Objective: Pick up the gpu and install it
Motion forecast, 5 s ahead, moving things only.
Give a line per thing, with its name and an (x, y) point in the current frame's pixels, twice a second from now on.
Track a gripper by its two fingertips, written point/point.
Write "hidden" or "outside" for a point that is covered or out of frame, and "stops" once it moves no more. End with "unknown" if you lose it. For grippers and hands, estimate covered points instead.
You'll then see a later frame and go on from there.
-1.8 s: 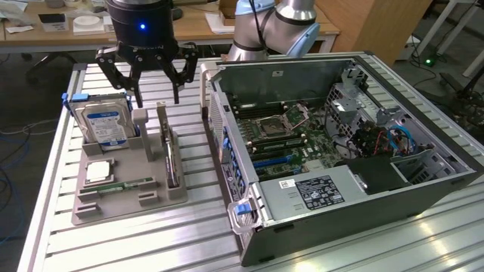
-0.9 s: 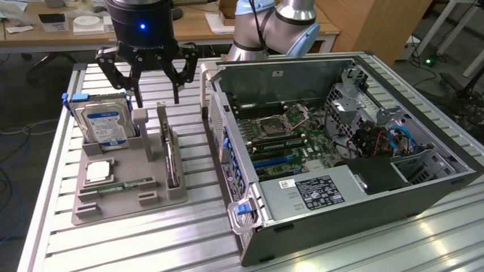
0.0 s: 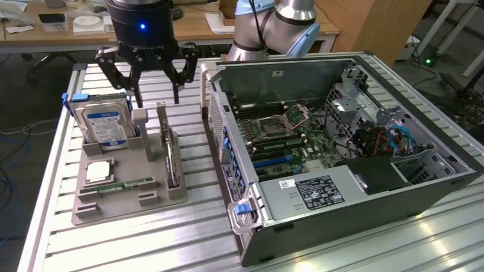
gripper: (175, 101)/(142, 105) (175, 102)/(142, 105) (175, 106)/(143, 109) (176, 108)/(144, 112) (176, 109)/(144, 113) (176, 110)/(144, 114) (176, 113)/(145, 117) (176, 116)/(146, 121) (177, 119)/(146, 123) stops

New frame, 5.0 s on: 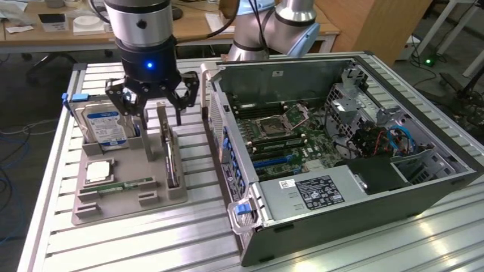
gripper: (177, 123)/(147, 127) (178, 125)/(147, 129) (178, 127)/(148, 131) (178, 128)/(148, 133) (178, 131)/(149, 135) (179, 134)/(149, 138) (179, 135)/(149, 140) (179, 138)/(150, 142) (179, 140)/(150, 144) (180, 142)/(151, 147) (180, 144)/(152, 149)

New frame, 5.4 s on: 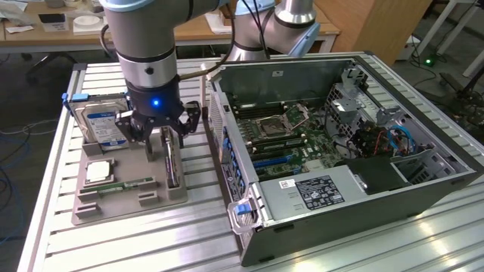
gripper: (180, 146)/(152, 150) (180, 147)/(152, 152) (180, 149)/(153, 153) (181, 150)/(153, 155) (181, 152)/(153, 156) (181, 153)/(154, 158) (181, 154)/(154, 159) stops

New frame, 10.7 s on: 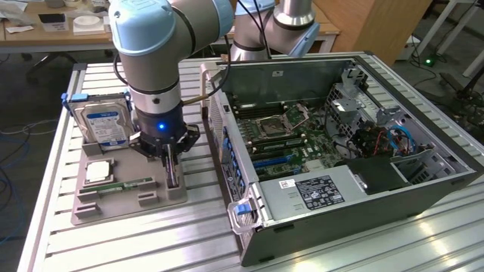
graphics card: (171, 162) (171, 162) (171, 162) (171, 162) (170, 161) (170, 158) (169, 154) (168, 150) (167, 147) (167, 145) (166, 142)
gripper: (175, 162)/(166, 164) (175, 162)/(166, 164) (175, 162)/(166, 164) (175, 162)/(166, 163) (174, 160)/(165, 161) (174, 157)/(165, 159) (173, 154)/(164, 155) (173, 150)/(164, 151) (173, 147)/(163, 149) (172, 145)/(163, 146) (172, 142)/(162, 144)

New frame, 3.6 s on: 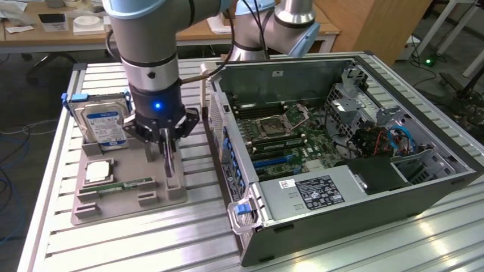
graphics card: (168, 150) (167, 147) (167, 144) (166, 141) (166, 139) (165, 136) (165, 134) (164, 131) (164, 128) (163, 123) (162, 119)
gripper: (173, 149)/(163, 151) (172, 147)/(163, 148) (172, 144)/(163, 146) (172, 142)/(162, 143) (171, 140)/(162, 141) (171, 137)/(161, 139) (171, 135)/(161, 136) (170, 132)/(160, 133) (170, 128)/(160, 130) (169, 125)/(159, 126) (169, 120)/(158, 121)

